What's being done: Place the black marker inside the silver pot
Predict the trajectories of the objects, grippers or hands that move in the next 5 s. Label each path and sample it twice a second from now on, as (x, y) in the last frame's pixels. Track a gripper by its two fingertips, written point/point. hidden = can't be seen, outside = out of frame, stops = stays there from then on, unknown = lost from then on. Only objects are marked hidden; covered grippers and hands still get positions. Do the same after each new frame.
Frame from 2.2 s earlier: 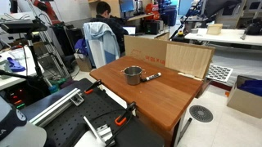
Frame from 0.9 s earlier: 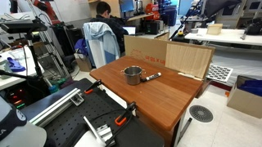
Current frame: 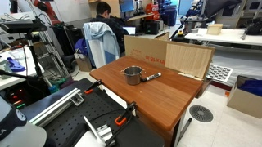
black and white marker: (151, 77) (151, 77) (151, 77) (151, 77) (151, 77) (151, 77) (151, 77) (151, 77) (151, 77) (153, 78) (156, 72)
gripper: outside outside/(109, 0) (139, 19)/(127, 19) (148, 41)/(137, 37) (156, 55)/(146, 49) (160, 67)/(150, 60) (162, 73)/(153, 66) (163, 77)/(154, 70) (163, 80)/(154, 73) (160, 80)/(156, 77) (160, 77)/(158, 76)

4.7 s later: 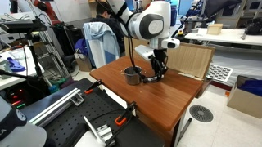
black and white marker: (153, 78) (158, 68) (163, 58) (157, 53) (151, 48) (145, 46) (142, 52) (139, 59) (138, 64) (137, 69) (136, 72)
gripper: (159, 80)/(157, 78) (162, 74)/(160, 72) (169, 58)/(167, 56) (165, 43)/(163, 42) (158, 41)/(156, 40) (150, 43)/(148, 43) (145, 49)/(143, 48) (144, 56)/(143, 55) (144, 61)/(143, 61) (144, 67)/(143, 67) (145, 70)/(141, 67)

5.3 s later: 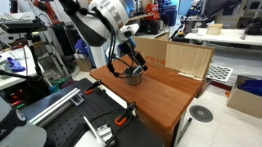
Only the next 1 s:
gripper: (146, 69)/(140, 65) (147, 58)/(141, 54) (144, 46)/(137, 43)

